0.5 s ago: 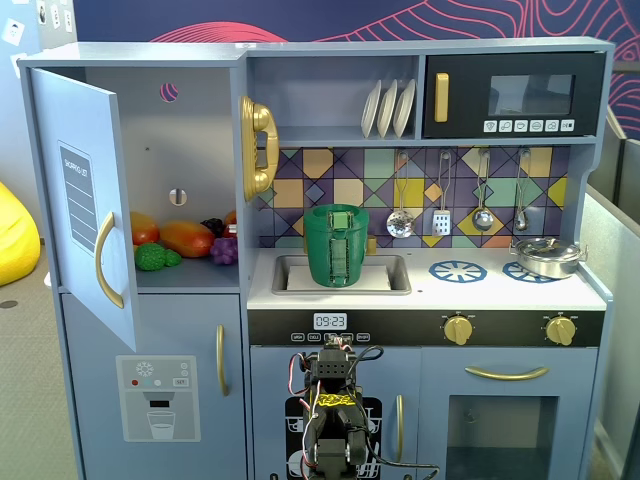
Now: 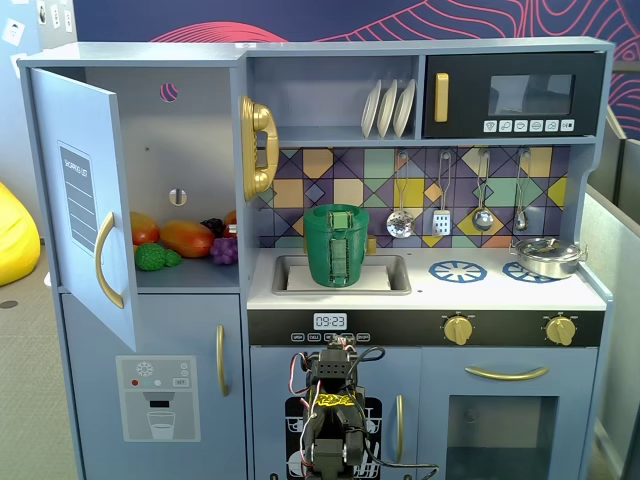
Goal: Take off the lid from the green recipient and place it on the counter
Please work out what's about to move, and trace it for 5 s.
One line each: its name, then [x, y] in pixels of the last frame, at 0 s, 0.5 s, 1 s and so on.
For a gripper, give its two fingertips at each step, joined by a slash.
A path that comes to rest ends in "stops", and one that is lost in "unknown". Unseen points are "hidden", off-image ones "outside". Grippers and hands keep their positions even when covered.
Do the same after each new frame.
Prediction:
green round lid: [336, 217] [336, 217] [336, 217] [336, 217] [336, 217] [338, 214] [340, 210] [343, 205] [385, 213] [452, 230] [455, 262]
black robot gripper: [332, 358]/[342, 358] [327, 301]/[345, 301] [322, 244]/[348, 244] [324, 229]/[353, 229] [327, 223]/[354, 223] [329, 217]/[353, 217] [330, 212]/[351, 211] [331, 207]/[350, 206] [370, 216]/[387, 214] [434, 234]/[451, 232] [438, 266]/[455, 264]

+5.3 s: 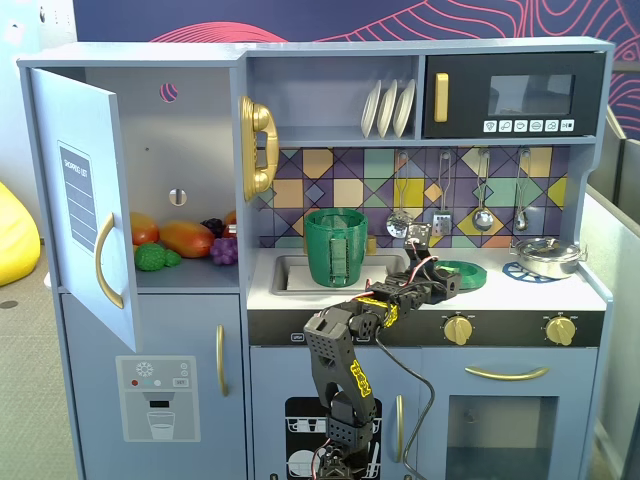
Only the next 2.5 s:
black robot gripper: [436, 278]/[454, 277] [432, 276]/[459, 276] [400, 306]/[421, 306] [368, 336]/[383, 337] [348, 351]/[359, 352] [335, 356]/[344, 356]

